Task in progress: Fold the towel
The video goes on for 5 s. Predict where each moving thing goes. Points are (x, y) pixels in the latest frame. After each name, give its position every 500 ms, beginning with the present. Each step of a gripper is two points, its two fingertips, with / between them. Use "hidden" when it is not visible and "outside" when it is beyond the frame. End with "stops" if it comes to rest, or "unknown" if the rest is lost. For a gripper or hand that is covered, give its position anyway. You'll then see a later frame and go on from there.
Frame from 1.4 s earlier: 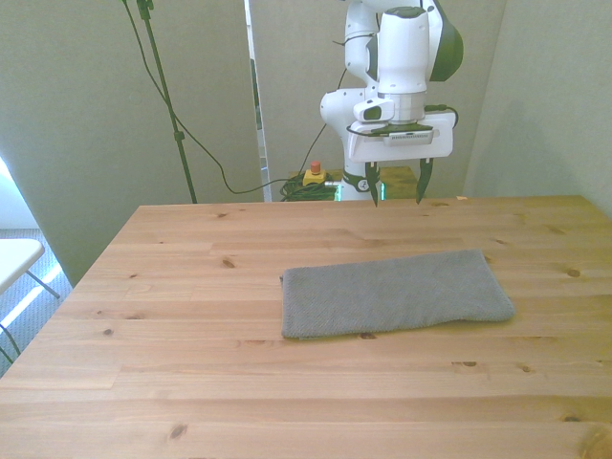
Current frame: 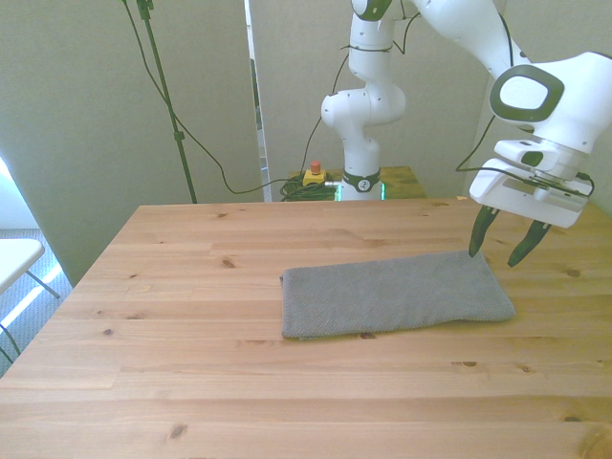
gray towel: (393, 294) (393, 294) (393, 294) (393, 293) (390, 291) (384, 288) (378, 285) (360, 281) (341, 286) (330, 293) (324, 297)
gripper: (474, 251)/(510, 260) (473, 257)/(504, 270) (454, 260)/(486, 275) (442, 263)/(476, 278) (437, 262)/(462, 271) (432, 253)/(443, 256) (422, 240)/(422, 240) (375, 213)/(375, 213) (321, 224)/(321, 224) (306, 248)/(306, 248) (297, 256)/(297, 256)

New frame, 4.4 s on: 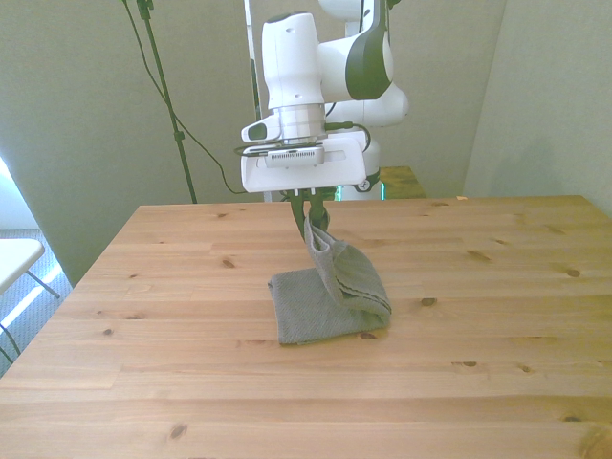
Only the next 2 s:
gripper: (309, 245)/(309, 245) (297, 255)/(297, 255) (293, 255)/(302, 255) (295, 230)/(321, 227) (316, 204)/(355, 199)

